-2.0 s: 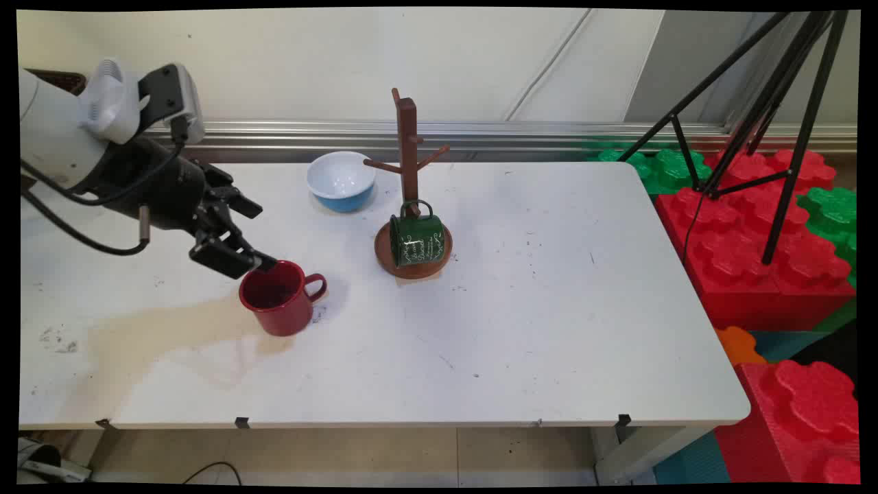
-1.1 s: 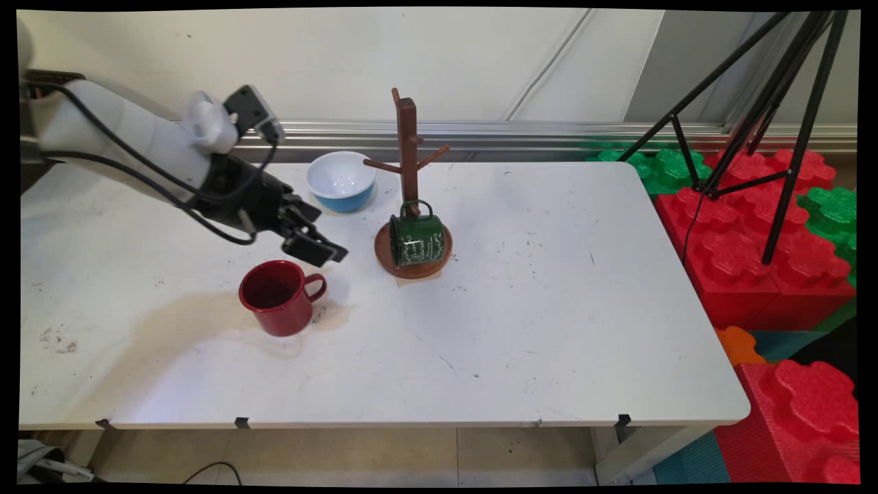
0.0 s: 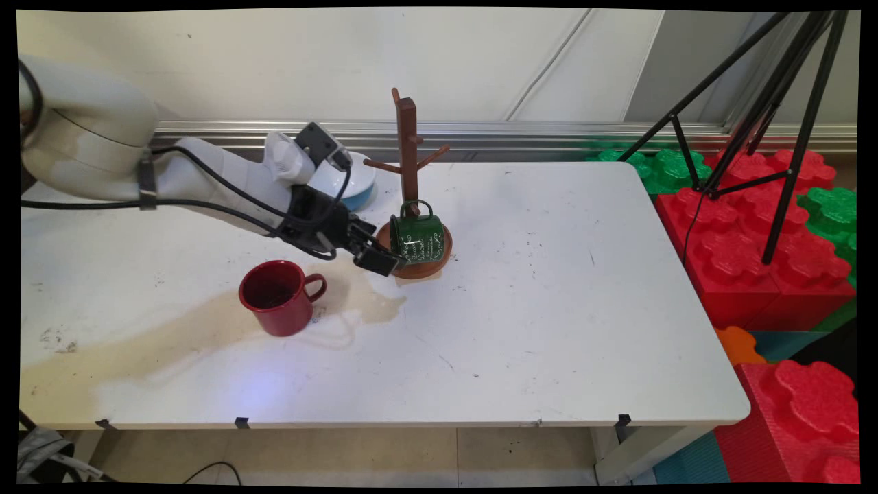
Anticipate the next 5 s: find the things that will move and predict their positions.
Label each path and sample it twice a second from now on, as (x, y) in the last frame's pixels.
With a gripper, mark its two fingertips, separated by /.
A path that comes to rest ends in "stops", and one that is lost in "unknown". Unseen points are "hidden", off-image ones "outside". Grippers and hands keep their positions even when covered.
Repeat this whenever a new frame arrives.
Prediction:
black robot gripper: (401, 262)/(375, 228) (411, 262)/(385, 229) (415, 264)/(390, 231) (421, 265)/(397, 233) (427, 266)/(403, 235) (434, 266)/(410, 236) (434, 265)/(415, 240) (426, 257)/(421, 250) (422, 259)/(416, 252) (417, 261)/(411, 253) (413, 262)/(407, 254)

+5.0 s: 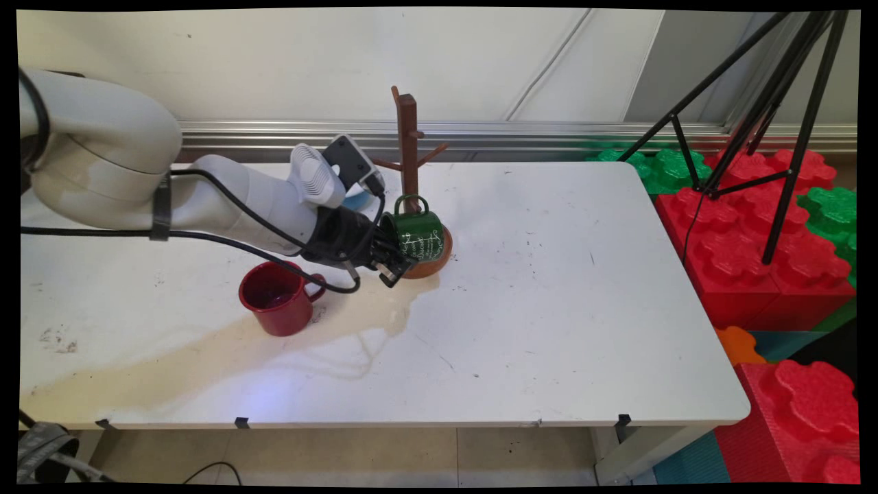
green mug: (416, 235) (414, 241) (407, 250) (383, 242) (338, 218) (314, 193) (297, 177) (303, 191) (310, 205) (313, 216) (316, 227)
black robot gripper: (413, 262)/(407, 254) (410, 270)/(404, 261) (403, 280)/(398, 270) (374, 274)/(370, 264) (326, 249)/(323, 239) (299, 220)/(300, 211) (281, 200)/(284, 192) (291, 211)/(294, 202) (299, 221)/(302, 213) (302, 230)/(305, 222) (304, 239)/(308, 231)

